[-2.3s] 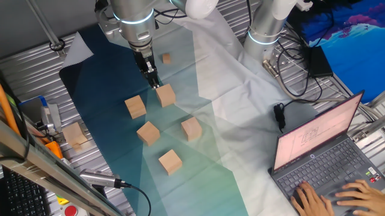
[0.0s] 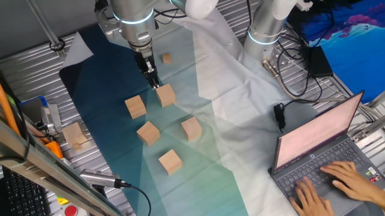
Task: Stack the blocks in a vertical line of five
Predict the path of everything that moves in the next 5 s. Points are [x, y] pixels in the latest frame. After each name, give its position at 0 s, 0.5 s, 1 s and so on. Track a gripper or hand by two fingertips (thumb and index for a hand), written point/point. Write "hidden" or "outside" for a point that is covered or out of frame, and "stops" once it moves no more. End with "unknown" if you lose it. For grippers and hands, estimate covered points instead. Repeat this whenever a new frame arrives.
hand on the left: [322, 197]/[306, 177] [324, 198]/[309, 177] [321, 198]/[303, 182] [321, 199]/[302, 186] [326, 202]/[305, 188] [329, 204]/[307, 189] [330, 203]/[309, 184] stops
hand on the right: [333, 182]/[321, 169] [334, 185]/[321, 170] [338, 184]/[330, 172] [345, 201]/[336, 195] [346, 201]/[336, 192] [347, 200]/[335, 189] [345, 199]/[336, 187] [344, 199]/[335, 187] [347, 208]/[336, 201] [348, 204]/[337, 199] [348, 199]/[338, 197]
gripper: [154, 87]/[143, 68] [154, 87]/[143, 69] [151, 84]/[146, 75] [149, 79]/[149, 79] [149, 80]/[149, 80] [149, 79]/[149, 79] [151, 92]/[151, 92] [152, 92]/[152, 92] [152, 92]/[152, 92] [152, 93]/[151, 93] [170, 104]/[162, 99]

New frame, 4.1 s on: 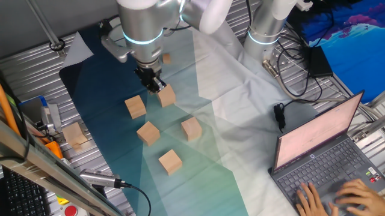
hand on the right: [347, 208]/[336, 201] [348, 203]/[337, 199] [348, 198]/[338, 196] [347, 203]/[337, 199] [347, 211]/[334, 203] stops
gripper: [152, 92]/[152, 92] [153, 93]/[151, 93] [171, 105]/[162, 99] [178, 111]/[169, 102] [179, 114]/[170, 103] [178, 112]/[170, 105] [190, 118]/[175, 106] [194, 123]/[180, 110] [194, 130]/[184, 114] stops

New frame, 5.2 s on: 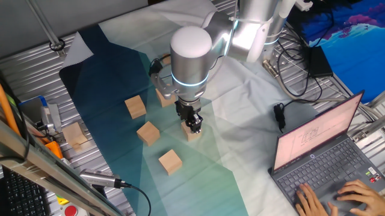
wooden cube: [191, 129] [191, 129] [191, 129] [190, 129] [191, 123] [183, 115] [175, 108] [168, 101] [162, 94] [160, 90] [160, 89]
hand on the right: [350, 210]/[337, 199] [351, 210]/[338, 200] [353, 204]/[340, 194] [345, 180]/[337, 167] [359, 167]/[353, 158] [358, 171]/[349, 162] [355, 183]/[345, 174] [352, 195]/[341, 188] [350, 206]/[339, 199] [353, 207]/[341, 202] [353, 208]/[342, 201]
gripper: [194, 132]/[183, 117] [195, 130]/[185, 116] [197, 136]/[185, 117] [194, 138]/[185, 124] [194, 130]/[187, 118] [185, 122]/[177, 111] [173, 109]/[165, 98] [168, 102]/[160, 92] [167, 99]/[158, 88] [165, 96]/[156, 86] [165, 96]/[156, 86]

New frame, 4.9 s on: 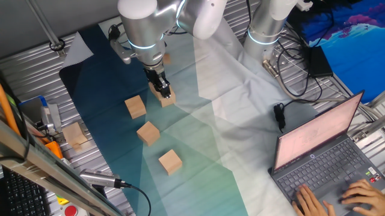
hand on the left: [324, 201]/[303, 185] [324, 201]/[303, 185] [324, 201]/[303, 185] [324, 201]/[303, 185] [324, 202]/[303, 185] [322, 202]/[302, 185] [320, 201]/[296, 188] [321, 200]/[298, 185] [323, 200]/[300, 183] [326, 201]/[304, 183] [326, 199]/[307, 181]
hand on the right: [354, 208]/[343, 202] [350, 208]/[339, 199] [350, 208]/[339, 200] [350, 209]/[337, 197] [351, 209]/[339, 201] [353, 208]/[343, 201] [353, 204]/[340, 196] [352, 202]/[341, 190] [347, 197]/[336, 182] [328, 184]/[318, 172] [329, 185]/[316, 174]

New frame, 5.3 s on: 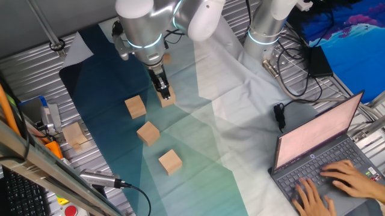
hand on the right: [333, 182]/[321, 173] [333, 187]/[318, 177] [334, 190]/[319, 180] [340, 188]/[326, 184] [339, 182]/[326, 178] [337, 176]/[326, 169] [333, 181]/[323, 172] stops

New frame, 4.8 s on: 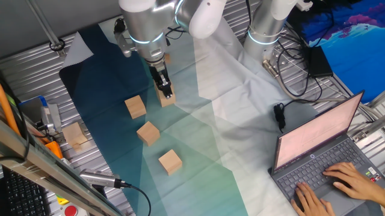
hand on the left: [321, 200]/[303, 182] [322, 199]/[304, 180] [323, 199]/[305, 178] [323, 198]/[305, 178] [323, 198]/[303, 180] [323, 198]/[304, 179] [323, 199]/[306, 178] [323, 199]/[304, 179] [326, 202]/[312, 180] [326, 202]/[312, 180] [325, 201]/[309, 179]
hand on the right: [334, 184]/[323, 173] [335, 184]/[324, 176] [336, 185]/[325, 180] [336, 184]/[326, 179] [335, 180]/[325, 172] [335, 180]/[325, 173] [336, 182]/[324, 175] [338, 186]/[327, 184] [335, 187]/[321, 178] [335, 186]/[321, 176] [336, 185]/[324, 176]
gripper: [167, 96]/[159, 82] [163, 95]/[154, 81] [154, 100]/[145, 86] [149, 108]/[140, 93] [149, 106]/[142, 94] [150, 105]/[143, 94] [151, 106]/[140, 93] [150, 105]/[142, 94] [145, 103]/[137, 93] [142, 107]/[135, 96] [138, 108]/[132, 97]

